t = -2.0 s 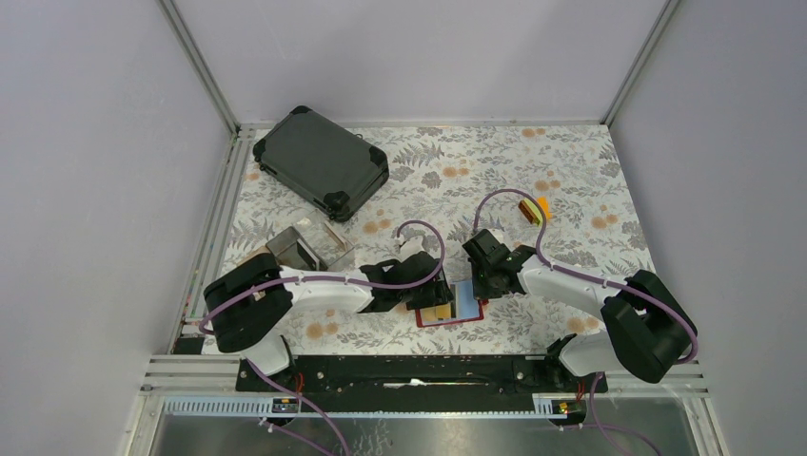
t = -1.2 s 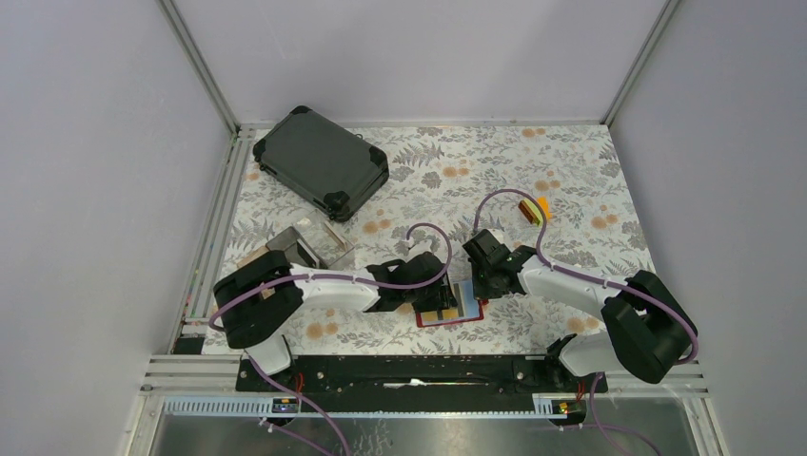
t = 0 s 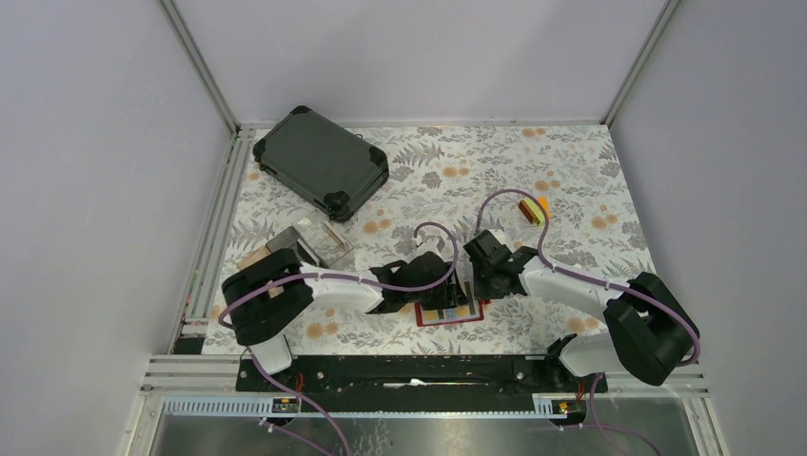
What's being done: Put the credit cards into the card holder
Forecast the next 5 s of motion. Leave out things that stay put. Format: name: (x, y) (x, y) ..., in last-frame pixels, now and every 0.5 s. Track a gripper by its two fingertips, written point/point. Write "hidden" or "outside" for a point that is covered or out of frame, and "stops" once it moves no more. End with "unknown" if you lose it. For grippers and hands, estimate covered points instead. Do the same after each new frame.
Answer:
gold credit card with black stripe: (460, 300) (460, 300) (460, 300) (460, 300) (457, 298) (453, 297) (448, 296) (443, 298) (435, 300) stops
robot's left gripper: (451, 302)/(467, 300) (422, 294)/(447, 292) (413, 300)/(431, 298) (415, 302)/(426, 301) (417, 301)/(424, 301) (418, 301)/(425, 300) (420, 300)/(426, 299) (420, 299)/(428, 298) (404, 294)/(420, 291) (372, 278)/(397, 272) (309, 252)/(342, 235)
robot's right gripper: (478, 295)/(483, 295) (472, 287)/(489, 286) (471, 302)/(477, 302) (471, 304)/(474, 304) (469, 302)/(469, 302) (465, 298)/(465, 298) (456, 294)/(456, 294) (445, 296)/(447, 295) (432, 296)/(442, 295) (422, 291)/(437, 289) (418, 267)/(439, 262)

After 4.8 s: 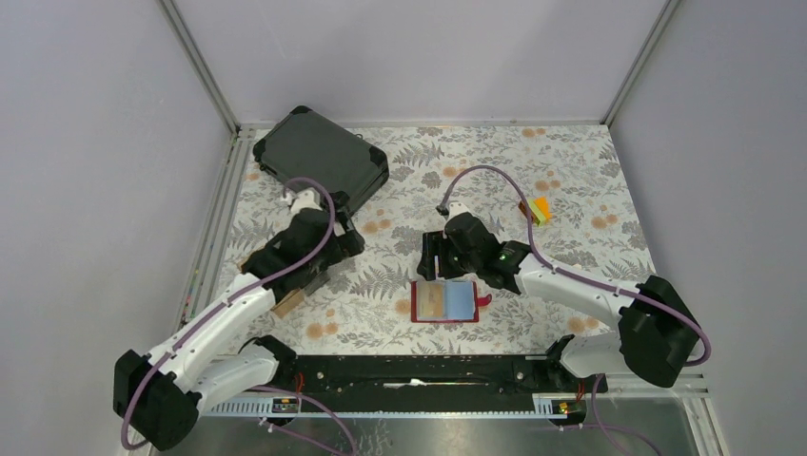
robot's left gripper: (328, 252)/(361, 240) (301, 259)/(327, 240) (301, 252)/(320, 236) (304, 251)/(321, 237) (306, 249)/(320, 238) (307, 245)/(315, 239) (307, 245)/(313, 240) (305, 249)/(309, 245) (300, 257)/(312, 248) (305, 253)/(313, 246) (305, 250)/(311, 245)

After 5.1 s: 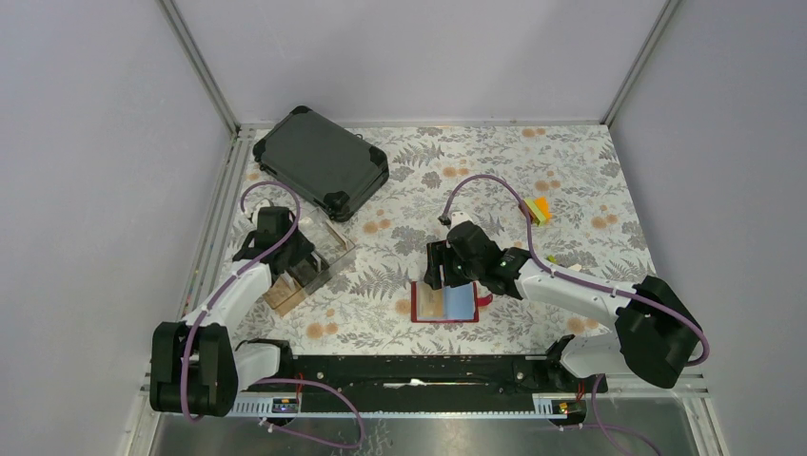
robot's left gripper: (306, 250)/(311, 245) (306, 250)/(314, 244) (307, 248)/(313, 243) (308, 248)/(312, 245) (306, 247)/(310, 243) (306, 255)/(316, 246) (308, 249)/(315, 243) (309, 248)/(312, 245) (307, 248)/(308, 247) (303, 254)/(304, 253) (289, 252)/(289, 252)

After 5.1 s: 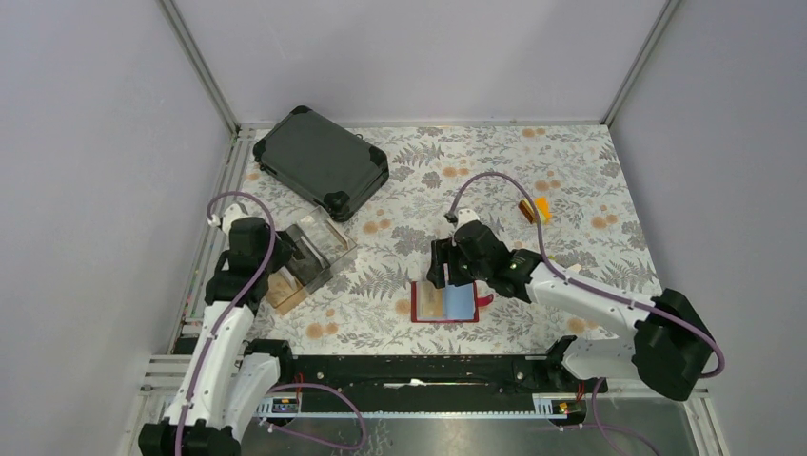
black credit card: (290, 244) (332, 246) (384, 257) (418, 267) (432, 276) (445, 285) (452, 290) (450, 292) (451, 293) (449, 299) (446, 303)
robot's left gripper: (286, 246)/(286, 245) (357, 231)/(358, 231) (400, 256)/(400, 256) (404, 263)/(404, 263) (397, 282)/(417, 282) (399, 302)/(417, 299) (402, 299)/(416, 297) (402, 300)/(415, 298) (405, 300)/(417, 298) stops
robot's right gripper: (428, 276)/(451, 270) (429, 281)/(454, 274) (421, 276)/(428, 271) (418, 269)/(418, 269) (449, 281)/(449, 281) (458, 296)/(458, 296) (455, 292)/(455, 292) (454, 295)/(454, 295) (455, 295)/(455, 295) (453, 303)/(453, 303) (451, 307)/(451, 307)

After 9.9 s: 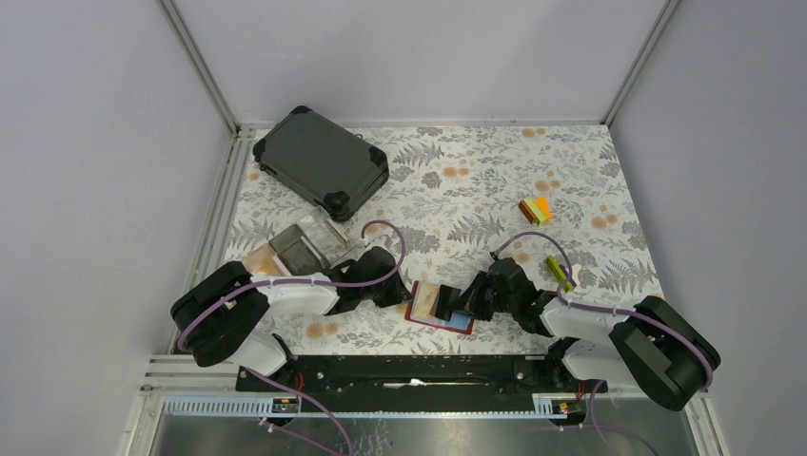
black credit card: (446, 302) (445, 304) (441, 305) (437, 305) (434, 304) (435, 304) (428, 303) (421, 301) stops
robot's right gripper: (450, 307)/(450, 307) (448, 308)/(448, 308) (449, 314)/(449, 314) (441, 311)/(441, 311) (433, 307)/(436, 309) (444, 303)/(453, 307) (436, 305)/(438, 306) (427, 303)/(432, 304) stops

